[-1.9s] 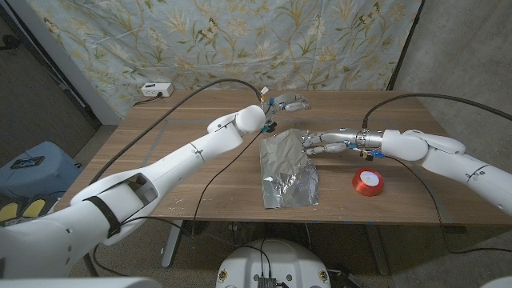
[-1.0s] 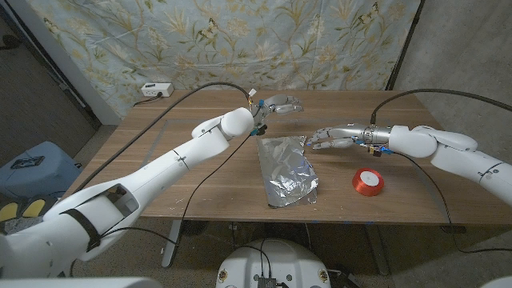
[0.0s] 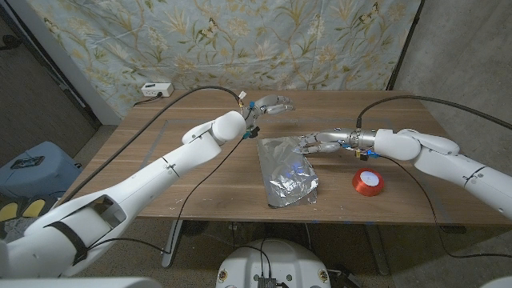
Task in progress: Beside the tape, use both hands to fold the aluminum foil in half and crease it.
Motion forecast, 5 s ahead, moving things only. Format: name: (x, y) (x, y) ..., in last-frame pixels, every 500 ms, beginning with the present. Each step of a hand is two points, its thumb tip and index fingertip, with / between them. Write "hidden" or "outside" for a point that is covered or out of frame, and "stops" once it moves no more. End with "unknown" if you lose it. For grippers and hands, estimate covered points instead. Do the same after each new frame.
left robot hand: (287, 106)/(294, 108) (284, 106)/(292, 107) (283, 106)/(289, 108) (281, 107)/(287, 109) (278, 109)/(285, 110) (274, 111)/(282, 112) (266, 115)/(275, 117) (262, 121)/(270, 122) (259, 127)/(268, 128) (259, 134)/(267, 133) (262, 140)/(269, 137)

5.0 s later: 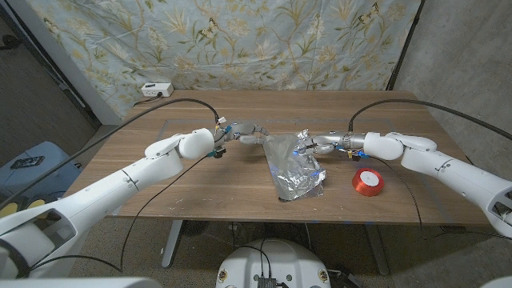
left robot hand: (262, 140)/(269, 137) (262, 147)/(268, 142) (260, 150)/(266, 148) (261, 146)/(268, 145) (263, 143)/(270, 144) (267, 142)/(274, 143) (266, 140)/(275, 142) (265, 138)/(273, 140) (268, 142)/(276, 143) (271, 144)/(279, 146) (271, 146)/(279, 147)

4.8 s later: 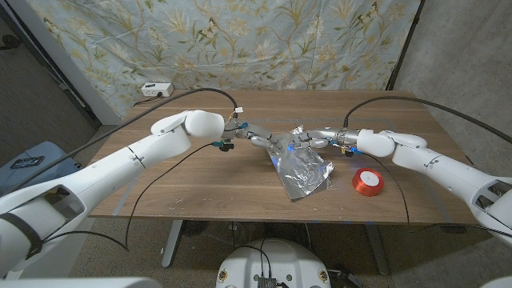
left robot hand: (272, 145)/(281, 147) (269, 147)/(277, 147) (267, 149)/(275, 146) (269, 147)/(276, 144) (272, 141)/(280, 141) (277, 140)/(286, 141) (279, 143)/(288, 145) (283, 146)/(295, 151) (284, 148)/(295, 156) (284, 150)/(293, 159) (283, 152)/(292, 162)

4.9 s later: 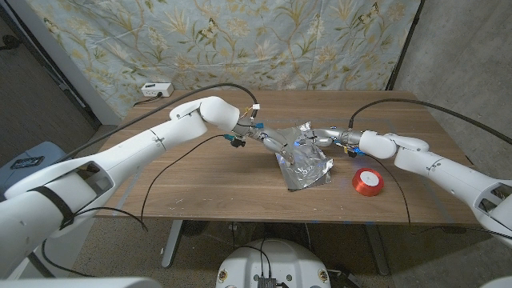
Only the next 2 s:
robot's left hand: (289, 167) (290, 170) (290, 175) (288, 179) (284, 179)

